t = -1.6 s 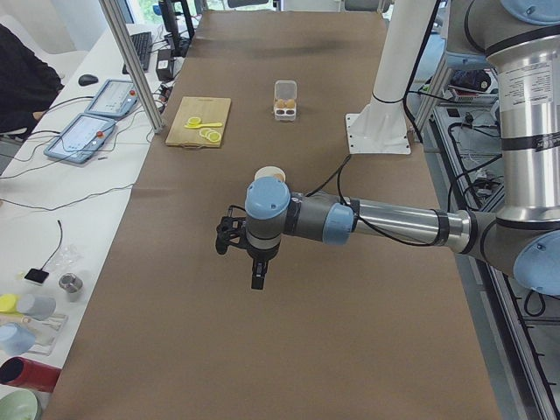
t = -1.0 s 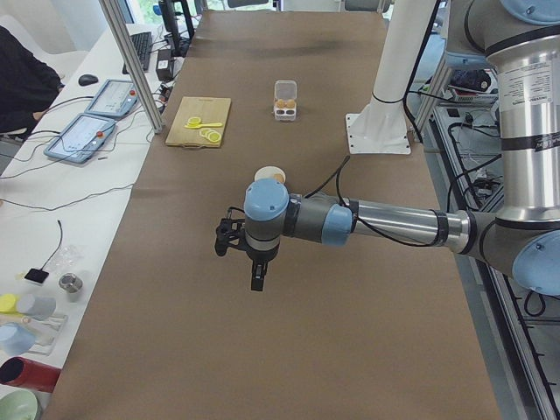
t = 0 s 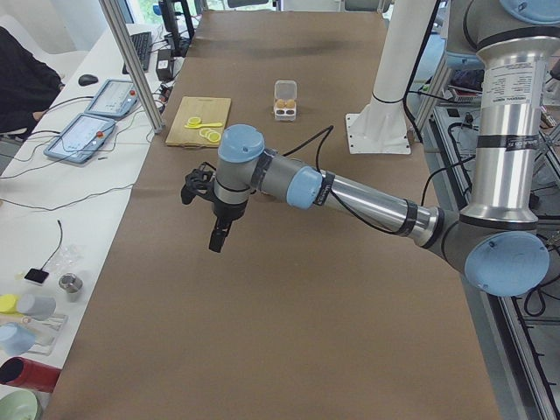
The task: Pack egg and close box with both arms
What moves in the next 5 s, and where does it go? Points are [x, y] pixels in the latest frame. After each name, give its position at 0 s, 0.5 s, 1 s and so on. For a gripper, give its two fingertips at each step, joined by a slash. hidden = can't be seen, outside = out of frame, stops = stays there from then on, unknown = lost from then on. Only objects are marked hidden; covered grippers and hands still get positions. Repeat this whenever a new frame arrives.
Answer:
robot's left gripper: [218, 250]/[229, 224] [218, 206]/[225, 184] [243, 175]/[243, 156] [259, 176]/[259, 159] [265, 178]/[266, 162] [267, 183]/[269, 168] [267, 186]/[268, 170] [268, 188]/[268, 172] [270, 186]/[268, 171] [274, 186]/[272, 171] [275, 186]/[273, 171]

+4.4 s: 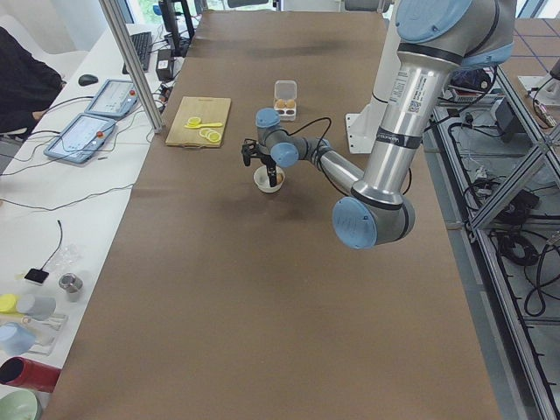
brown egg: [277, 178] [277, 178] [278, 178] [278, 180] [279, 176] [280, 171] [281, 166] [277, 132] [275, 106] stops
robot's left gripper: [273, 186]/[271, 171] [275, 186]/[273, 171] [276, 186]/[274, 171] [277, 188]/[275, 174] [278, 187]/[276, 174] [279, 186]/[278, 174] [280, 172]/[279, 160] [273, 131]/[270, 118] [281, 113]/[277, 100] [283, 107]/[279, 95] [284, 107]/[280, 95]

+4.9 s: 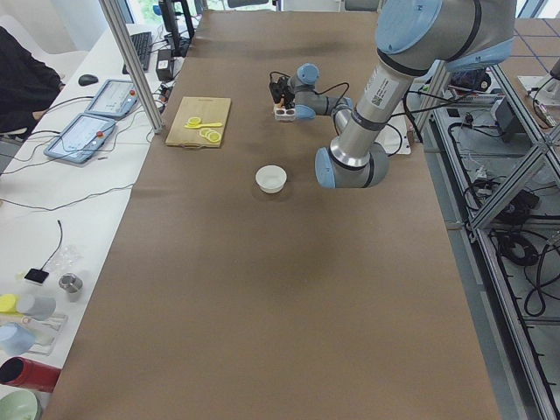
robot's left gripper: [283, 106]/[279, 93] [286, 111]/[282, 98] [288, 113]/[283, 95] [289, 110]/[283, 92] [274, 102]/[267, 83] [268, 98]/[261, 80] [267, 105]/[259, 86] [266, 108]/[257, 89] [266, 107]/[257, 88] [266, 108]/[258, 89] [262, 119]/[258, 98]
robot's right gripper: [275, 9]/[276, 4] [275, 9]/[277, 4] [275, 9]/[277, 5] [275, 9]/[276, 5] [276, 15]/[277, 12] [279, 40]/[280, 38] [288, 67]/[288, 67] [291, 79]/[291, 79] [288, 86]/[288, 86] [289, 95]/[289, 95] [279, 87]/[280, 87]

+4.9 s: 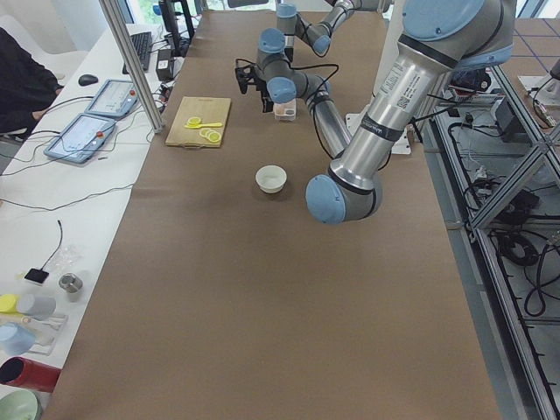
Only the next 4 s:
robot's left gripper: [265, 112]/[259, 93] [247, 134]/[245, 114] [229, 176]/[232, 158] [216, 233]/[226, 212] [228, 275]/[235, 248] [233, 297]/[238, 267] [238, 306]/[241, 275] stops
robot's right gripper: [284, 93]/[284, 93] [263, 64]/[266, 62] [256, 34]/[259, 27] [260, 14]/[261, 6] [268, 6]/[269, 0] [271, 2]/outside stops

